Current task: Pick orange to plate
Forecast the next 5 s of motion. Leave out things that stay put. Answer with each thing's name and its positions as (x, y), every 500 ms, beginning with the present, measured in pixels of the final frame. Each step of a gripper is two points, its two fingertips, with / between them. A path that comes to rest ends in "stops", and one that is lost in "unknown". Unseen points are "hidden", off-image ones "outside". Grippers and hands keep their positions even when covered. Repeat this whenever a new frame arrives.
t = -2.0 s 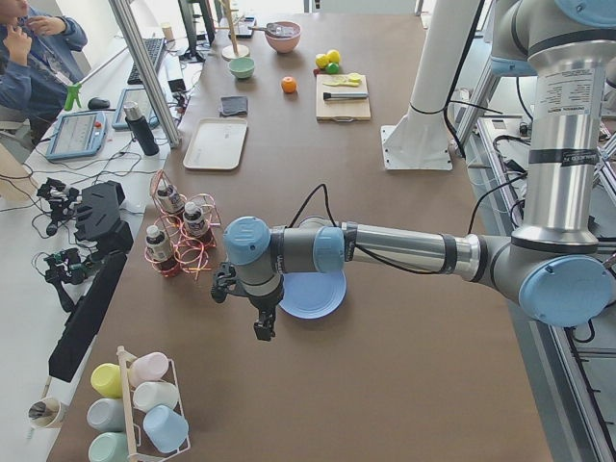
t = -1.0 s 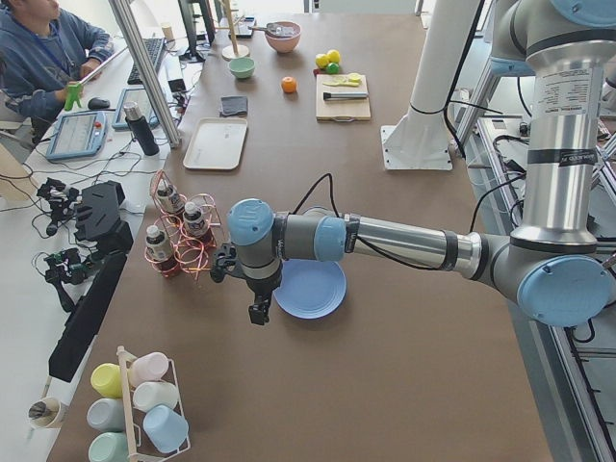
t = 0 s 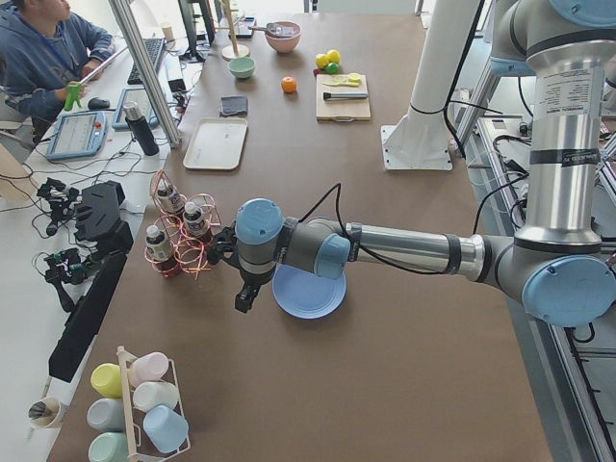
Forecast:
blue plate: (310, 286) (310, 286) (310, 286) (310, 286) (310, 286) (316, 282) (312, 249) (303, 202) (296, 162) (296, 156) (297, 149)
robot's left gripper: (248, 306)/(266, 277) (260, 311)/(276, 283) (278, 329)/(292, 302) (295, 334)/(307, 308) (299, 328)/(306, 313) (303, 318)/(305, 316) (302, 279)/(303, 278) (290, 222)/(290, 221) (293, 183)/(293, 182) (299, 162)/(299, 162) (297, 161)/(297, 160)
robot's right gripper: (310, 5)/outside (308, 7)/outside (305, 15)/(304, 6) stops

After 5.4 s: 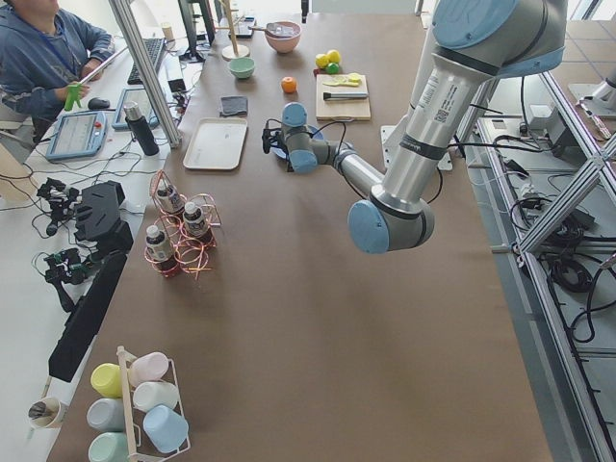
orange: (289, 85) (289, 85) (289, 85) (289, 85) (289, 85) (289, 85) (289, 85) (289, 85) (291, 93) (294, 112) (298, 129)
robot's left gripper: (288, 170)/(289, 155) (268, 197)/(270, 175) (244, 249)/(254, 223) (244, 319)/(257, 287) (248, 329)/(261, 296) (250, 330)/(264, 298) (252, 332)/(266, 299) (252, 332)/(266, 299) (252, 332)/(266, 299) (253, 331)/(266, 299) (257, 335)/(270, 302)
robot's right gripper: (299, 19)/(299, 10) (288, 41)/(289, 32) (279, 62)/(280, 52) (276, 73)/(278, 63) (279, 80)/(280, 69) (281, 83)/(282, 72) (283, 86)/(284, 75) (284, 87)/(285, 77) (281, 88)/(282, 80) (282, 107)/(287, 98) (292, 136)/(298, 126)

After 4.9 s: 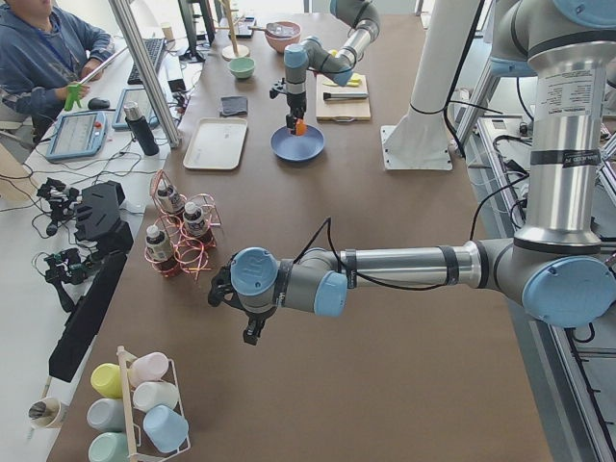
orange: (297, 127) (299, 138) stops
robot's left gripper: (257, 334)/(269, 301) (260, 337)/(272, 304) (262, 339)/(274, 305) (263, 342)/(275, 309) (270, 348)/(279, 313) (274, 340)/(281, 306) stops
robot's right gripper: (290, 130)/(297, 121) (294, 145)/(301, 135) (288, 143)/(296, 132) (273, 111)/(281, 99) (266, 64)/(269, 53) (278, 32)/(277, 21) (300, 8)/outside (309, 1)/outside stops

